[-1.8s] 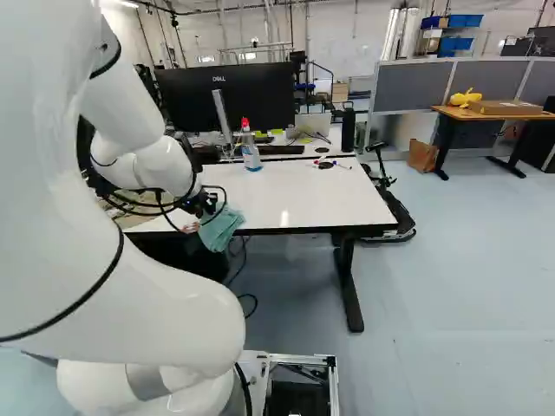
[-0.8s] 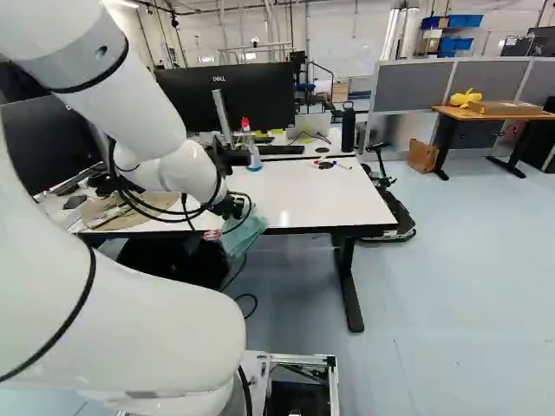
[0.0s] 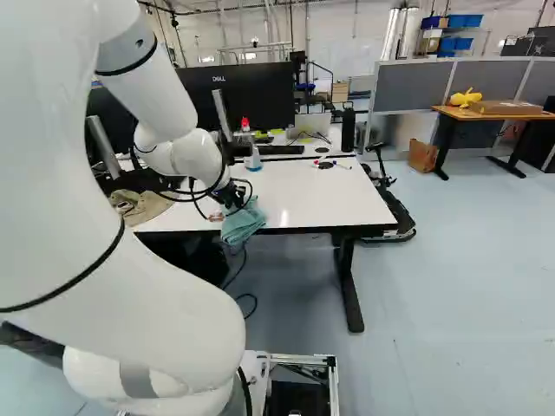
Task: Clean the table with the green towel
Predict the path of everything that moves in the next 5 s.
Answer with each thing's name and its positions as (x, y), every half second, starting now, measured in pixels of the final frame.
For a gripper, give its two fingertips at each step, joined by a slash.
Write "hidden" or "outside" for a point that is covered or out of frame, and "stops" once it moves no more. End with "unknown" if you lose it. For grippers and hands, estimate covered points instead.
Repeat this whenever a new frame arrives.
green towel: (243, 222) (233, 218) (224, 218) (220, 220) (222, 220) (231, 221) (244, 221) (254, 219) (258, 218) (259, 214) (262, 204)
robot's right gripper: (239, 209)/(244, 209) (228, 207)/(232, 206) (214, 208)/(219, 208) (210, 211)/(215, 210) (214, 205)/(219, 205) (227, 205)/(232, 204) (241, 205)/(246, 205) (256, 203)/(261, 203) (259, 201)/(264, 202) (261, 199)/(266, 199) (268, 184)/(272, 185)

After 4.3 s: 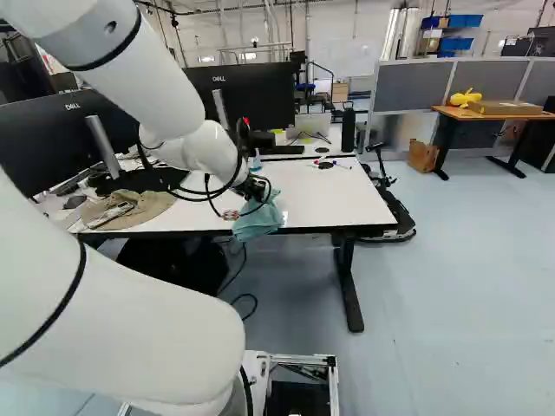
green towel: (258, 218) (261, 208) (264, 198) (251, 198) (238, 199) (229, 202) (226, 205) (225, 210) (225, 211) (225, 212) (218, 217)
robot's right gripper: (259, 201)/(264, 202) (266, 189)/(270, 190) (265, 182)/(270, 182) (252, 182)/(256, 182) (238, 183)/(243, 183) (224, 184)/(229, 184) (225, 191)/(229, 191) (227, 199)/(231, 199) (227, 203)/(231, 203) (226, 209)/(231, 209) (215, 212)/(219, 212)

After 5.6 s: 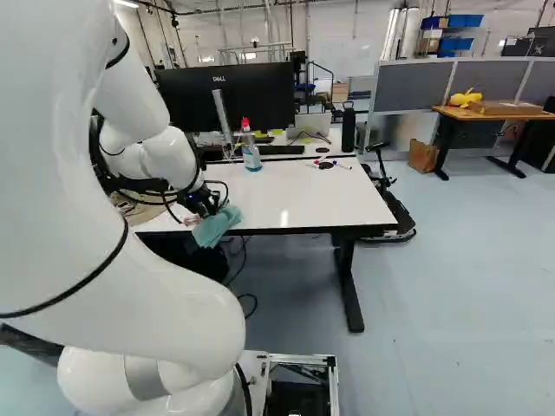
green towel: (216, 225) (226, 228) (233, 224) (231, 221) (222, 222) (213, 227) (215, 231) (227, 233) (240, 231) (242, 227) (244, 223)
robot's right gripper: (214, 220)/(219, 219) (227, 221)/(232, 221) (237, 215)/(242, 215) (229, 212)/(233, 212) (214, 214)/(219, 214) (201, 221)/(206, 220) (208, 225)/(213, 224) (222, 225)/(227, 224) (237, 222)/(242, 222) (241, 215)/(245, 215) (244, 206)/(249, 207)

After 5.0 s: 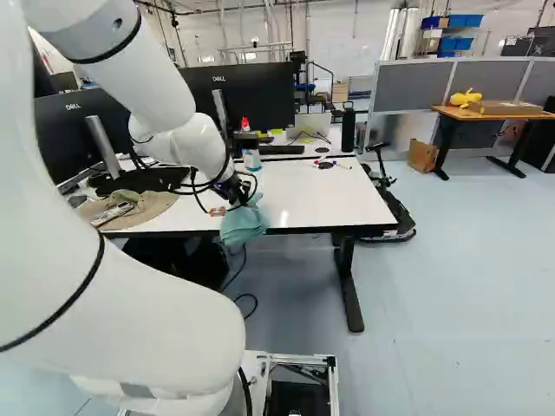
green towel: (244, 223) (255, 215) (267, 214) (281, 211) (284, 211) (284, 205) (297, 200) (312, 199) (325, 199) (323, 199) (322, 206)
robot's right gripper: (244, 206)/(249, 207) (257, 200)/(262, 201) (271, 199)/(276, 200) (284, 197)/(289, 198) (287, 196)/(291, 197) (288, 190)/(293, 191) (302, 186)/(306, 188) (317, 186)/(322, 188) (331, 186)/(335, 187) (327, 185)/(334, 188) (314, 180)/(348, 191)

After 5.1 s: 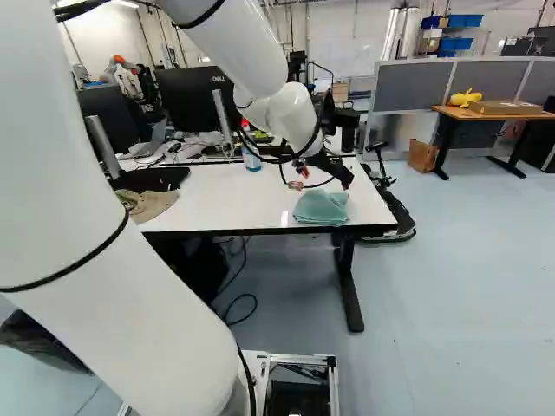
robot's right gripper: (311, 178)/(352, 192) (306, 175)/(350, 189) (291, 174)/(335, 187) (275, 175)/(320, 186) (260, 176)/(305, 184) (246, 178)/(290, 183) (232, 179)/(277, 182) (232, 179)/(277, 183) (234, 182)/(279, 185) (236, 185)/(280, 188) (237, 190)/(281, 192)

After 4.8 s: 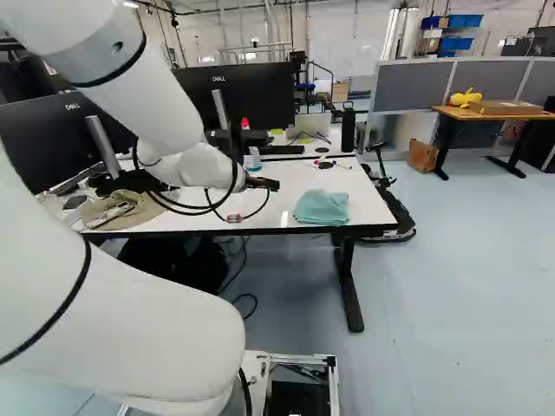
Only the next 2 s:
robot's right gripper: (237, 188)/(281, 190) (236, 193)/(281, 194) (235, 196)/(281, 197) stops

